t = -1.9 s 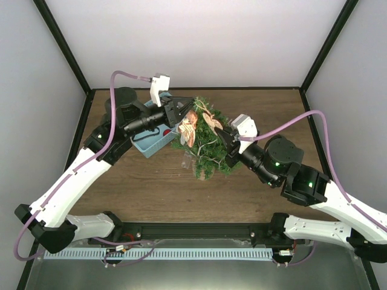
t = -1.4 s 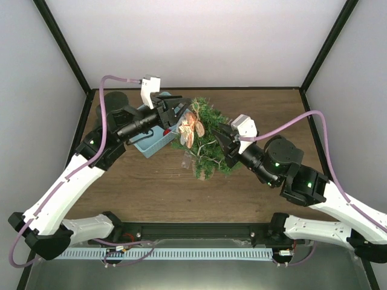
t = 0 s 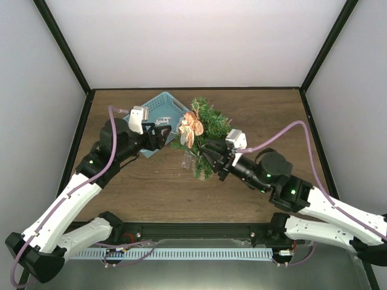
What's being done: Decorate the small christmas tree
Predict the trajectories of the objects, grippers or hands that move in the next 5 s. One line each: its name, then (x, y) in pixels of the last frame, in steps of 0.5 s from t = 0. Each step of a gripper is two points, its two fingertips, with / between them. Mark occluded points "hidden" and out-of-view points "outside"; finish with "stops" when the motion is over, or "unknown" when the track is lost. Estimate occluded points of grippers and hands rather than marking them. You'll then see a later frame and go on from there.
wooden heart ornament: (198, 127) (199, 127) (201, 126) (200, 126) (198, 126) (199, 125) (204, 123) (206, 123) stops
robot's left gripper: (155, 124)/(171, 127) (164, 124)/(176, 129) (165, 126)/(177, 130) (165, 125)/(177, 129) (167, 125)/(178, 129) (166, 126)/(176, 130) (170, 128)/(178, 135) (169, 121)/(177, 126) (174, 98)/(178, 103) (188, 96)/(190, 102) (193, 97)/(195, 102)
robot's right gripper: (201, 148)/(207, 140) (198, 137)/(200, 136) (202, 134)/(206, 131) (204, 135)/(210, 130) (199, 134)/(203, 131) (206, 131)/(206, 130) (211, 131)/(212, 130) (216, 131)/(217, 129) (215, 131)/(216, 129) (215, 132)/(217, 130) (218, 130)/(219, 129)

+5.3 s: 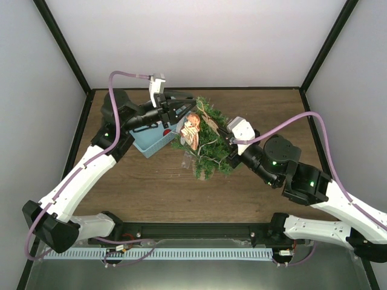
wooden heart ornament: (210, 124) (218, 121) (218, 121) (205, 126) (204, 126) (204, 126) (204, 126) (204, 126) (206, 126) (207, 125) (210, 119)
robot's right gripper: (219, 129)/(220, 128) (225, 126)/(226, 125) (223, 124)/(225, 122) (220, 125)/(229, 117) (210, 152)/(220, 138) (206, 140)/(211, 134) (206, 142)/(214, 132) (204, 136)/(210, 129) (212, 130)/(213, 129) (213, 129)/(214, 129) (216, 125)/(217, 124)

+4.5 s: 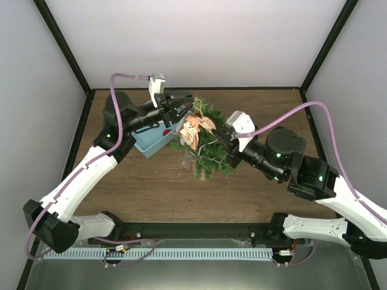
wooden heart ornament: (207, 124) (211, 119) (215, 115) (218, 111) (215, 109) (216, 110) (216, 113) (215, 116) stops
robot's left gripper: (191, 93)/(195, 99) (192, 94)/(196, 100) (193, 94)/(196, 100) (193, 95)/(197, 101) (193, 95)/(197, 101) (176, 89)/(184, 95) (191, 93)/(195, 100) (192, 94)/(196, 100) (192, 95)/(196, 100) (176, 83)/(184, 87) (185, 87)/(190, 94)
robot's right gripper: (214, 129)/(215, 128) (216, 125)/(217, 124) (222, 123)/(223, 122) (227, 116)/(228, 115) (221, 115)/(223, 114) (221, 114)/(222, 113) (223, 114)/(224, 113) (221, 116)/(223, 115) (221, 121)/(222, 120) (224, 116)/(226, 115) (225, 120)/(226, 119)

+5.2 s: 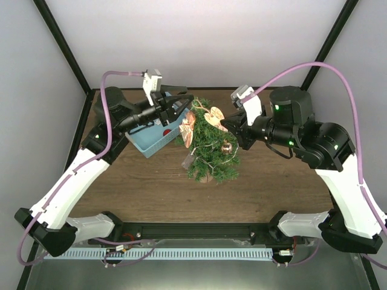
wooden heart ornament: (216, 118) (214, 119) (210, 120) (203, 121) (203, 122) (202, 123) (204, 122) (207, 120) (209, 118) (211, 117) (206, 120)
robot's right gripper: (223, 122)/(223, 121) (220, 124)/(221, 123) (219, 121)/(223, 117) (220, 120)/(228, 114) (225, 120)/(237, 109) (206, 123)/(213, 113) (210, 119)/(210, 118) (215, 114)/(216, 113) (212, 115)/(213, 114) (216, 112)/(217, 111) (212, 116)/(218, 109)

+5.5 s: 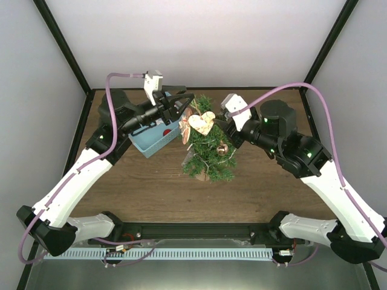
red ball ornament: (167, 133) (167, 133) (167, 133) (167, 133) (167, 133) (164, 134) (160, 136) hidden hidden hidden (160, 146)
robot's left gripper: (186, 87)/(193, 94) (166, 82)/(182, 92) (133, 95)/(151, 94) (155, 113)/(166, 113) (160, 121)/(170, 122) (163, 128)/(173, 129) (157, 132)/(167, 133) (153, 133)/(165, 135) (154, 134)/(163, 135) (148, 115)/(158, 116) (157, 142)/(163, 145)
robot's right gripper: (215, 120)/(222, 111) (220, 139)/(241, 115) (241, 158)/(260, 133) (249, 156)/(271, 134) (250, 155)/(272, 134) (251, 156)/(274, 135) (253, 157)/(276, 136) (255, 159)/(278, 138) (259, 162)/(282, 140) (259, 161)/(283, 140) (264, 157)/(289, 137)

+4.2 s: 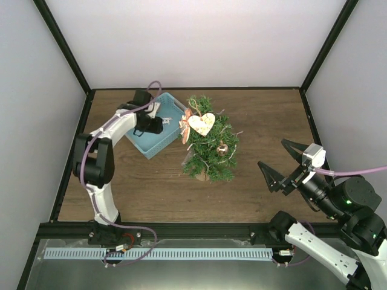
red ball ornament: hidden hidden (164, 154) (162, 158) (159, 157) (154, 155) (152, 155) (151, 156) (151, 156) (152, 156) (155, 159)
robot's left gripper: (152, 127)/(162, 129) (150, 123)/(160, 125) (162, 152)/(167, 155) (164, 158)/(166, 162) (160, 156)/(160, 161) (157, 152)/(155, 158) (154, 153)/(152, 159) (154, 153)/(151, 161) (154, 153)/(151, 161) (155, 154)/(152, 161) (156, 155)/(154, 162)
robot's right gripper: (259, 162)/(282, 140) (260, 160)/(284, 139) (264, 157)/(290, 137) (231, 164)/(235, 156) (219, 153)/(220, 150) (181, 168)/(182, 164) (166, 163)/(167, 160) (161, 164)/(163, 157) (161, 161)/(162, 154) (160, 161)/(162, 154) (167, 157)/(167, 157)

